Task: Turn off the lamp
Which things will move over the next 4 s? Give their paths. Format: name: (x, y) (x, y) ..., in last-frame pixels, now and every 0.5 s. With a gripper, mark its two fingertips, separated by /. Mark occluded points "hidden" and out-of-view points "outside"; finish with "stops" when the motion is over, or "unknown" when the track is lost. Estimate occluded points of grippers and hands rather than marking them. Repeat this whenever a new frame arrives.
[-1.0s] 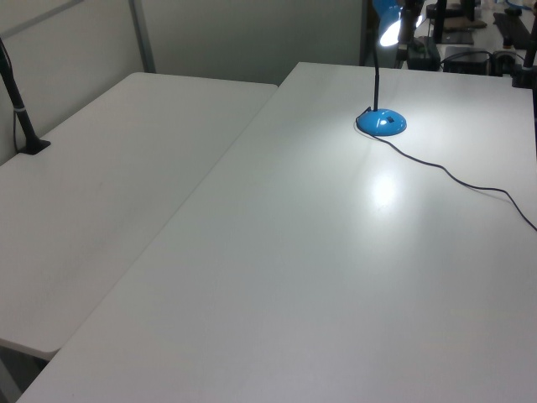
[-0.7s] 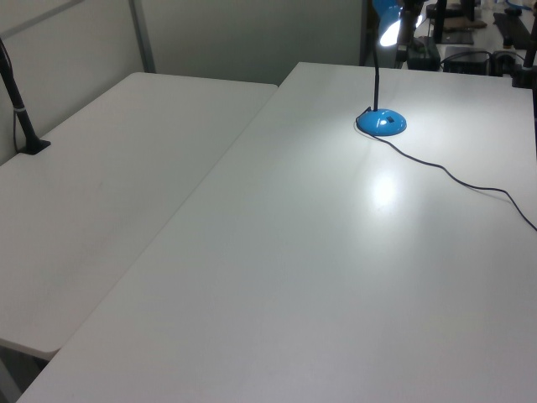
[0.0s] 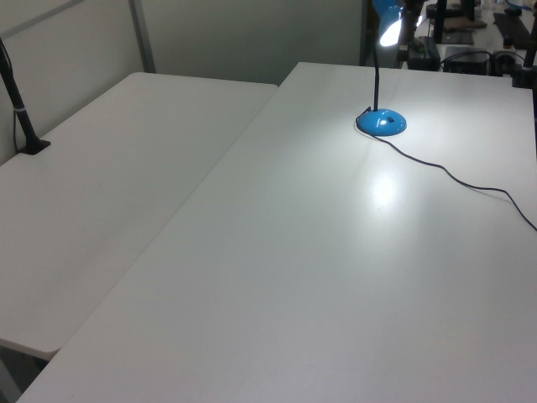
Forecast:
gripper: (407, 47)/(402, 61) (421, 58)/(426, 73) (414, 90)/(412, 96) (392, 113)/(392, 113) (394, 119)/(394, 120) (392, 120)/(392, 120) (392, 120)/(392, 120) (400, 129)/(399, 129) (413, 123)/(410, 126)

